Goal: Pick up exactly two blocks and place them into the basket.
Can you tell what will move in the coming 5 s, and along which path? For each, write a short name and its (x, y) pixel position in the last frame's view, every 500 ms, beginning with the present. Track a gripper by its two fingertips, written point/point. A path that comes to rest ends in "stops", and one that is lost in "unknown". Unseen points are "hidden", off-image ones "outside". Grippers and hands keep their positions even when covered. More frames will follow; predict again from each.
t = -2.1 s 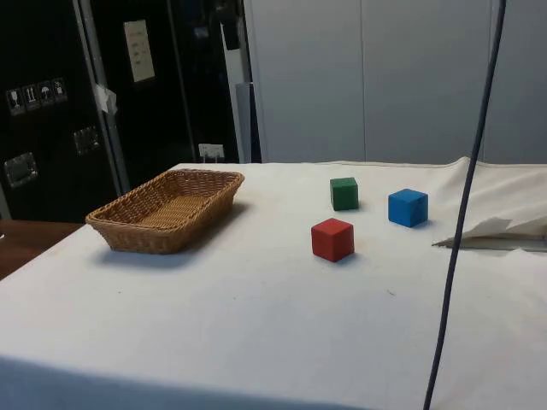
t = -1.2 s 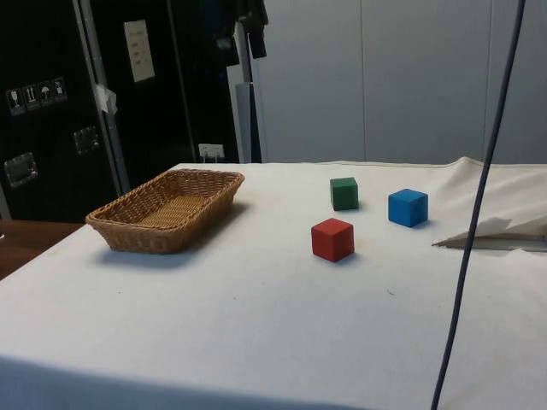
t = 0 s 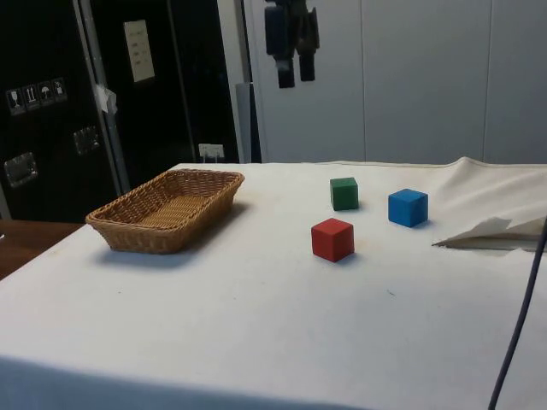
red cube: (332, 239) (332, 239) (332, 239) (332, 239) (332, 239) (332, 239) (332, 239) (332, 239) (332, 238) (320, 217) (306, 190)
black robot gripper: (286, 85)/(308, 79) (311, 120)/(330, 111) (315, 158)/(335, 144) (319, 191)/(341, 172) (320, 213)/(343, 191) (320, 225)/(343, 201) (319, 236)/(343, 211) (320, 241)/(341, 218) (322, 242)/(337, 224) (312, 220)/(325, 203) (298, 191)/(311, 177)

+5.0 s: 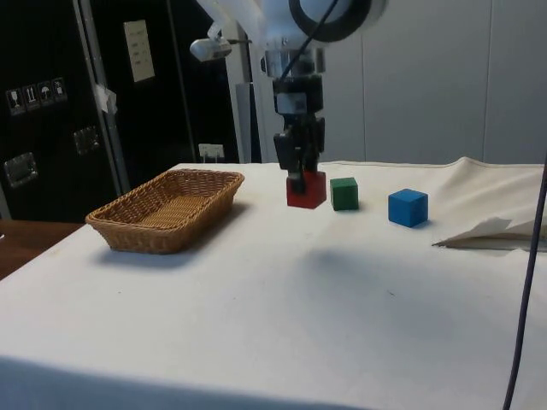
red cube: (306, 190) (285, 177) (257, 175) (232, 173) (205, 176) (182, 180) (174, 194) (167, 207) (163, 215) stops
black robot gripper: (298, 191)/(311, 177) (278, 179)/(290, 165) (250, 178)/(262, 163) (224, 178)/(236, 162) (196, 181)/(209, 165) (173, 186)/(186, 170) (164, 200)/(179, 182) (156, 214)/(173, 194) (153, 215)/(172, 193) (160, 194)/(179, 175) (167, 174)/(187, 156)

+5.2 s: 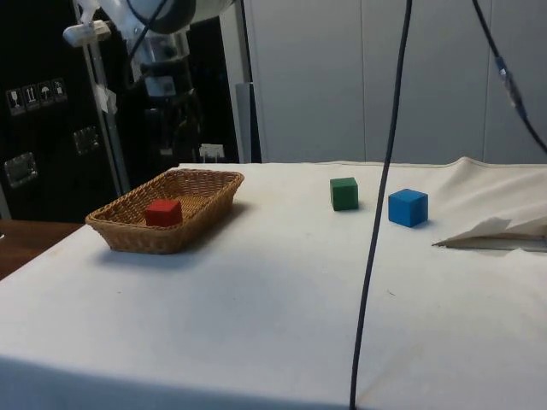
black robot gripper: (170, 166)/(190, 149) (198, 157)/(217, 140) (225, 154)/(243, 138) (252, 152)/(266, 137) (280, 153)/(291, 139) (298, 155)/(308, 142) (309, 154)/(318, 143) (320, 155)/(326, 146) (329, 165)/(331, 154) (344, 176)/(344, 163) (345, 187)/(344, 173)

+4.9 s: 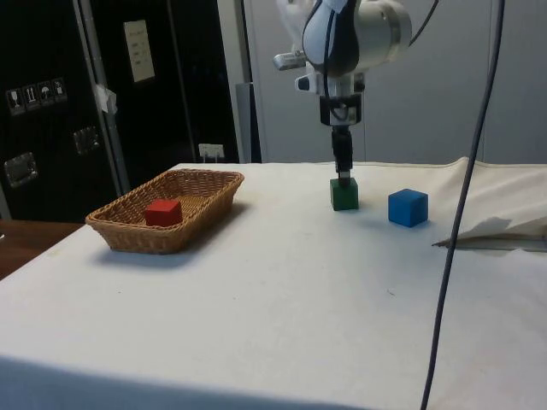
green cube: (344, 194) (344, 195) (339, 191) (326, 179) (314, 167) (309, 160) (309, 154) (302, 145) (286, 141) (266, 141) (245, 142)
black robot gripper: (344, 186)/(344, 172) (346, 189)/(344, 178) (341, 187)/(339, 177) (327, 175)/(326, 165) (313, 163)/(314, 154) (307, 155)/(309, 147) (305, 150)/(310, 141) (296, 141)/(303, 132) (278, 138)/(288, 129) (257, 140)/(269, 130) (235, 141)/(250, 131)

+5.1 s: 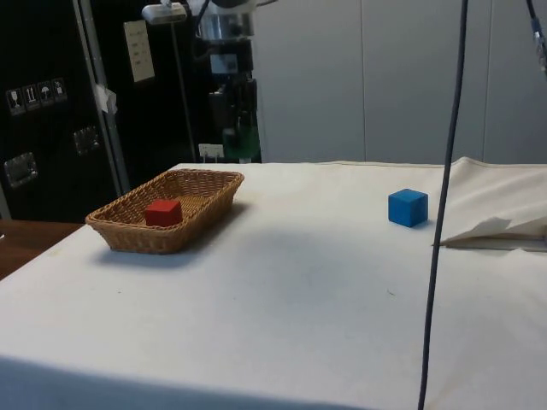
green cube: (241, 142) (222, 149) (214, 157) (209, 165) (203, 175) (197, 186) (192, 194) stops
black robot gripper: (231, 142)/(246, 131) (212, 151)/(227, 139) (203, 161)/(219, 148) (198, 171)/(214, 155) (191, 180)/(210, 163) (184, 189)/(206, 171) (177, 195)/(203, 177) (176, 183)/(206, 166) (177, 164)/(208, 147) (173, 155)/(205, 139) (170, 149)/(202, 134)

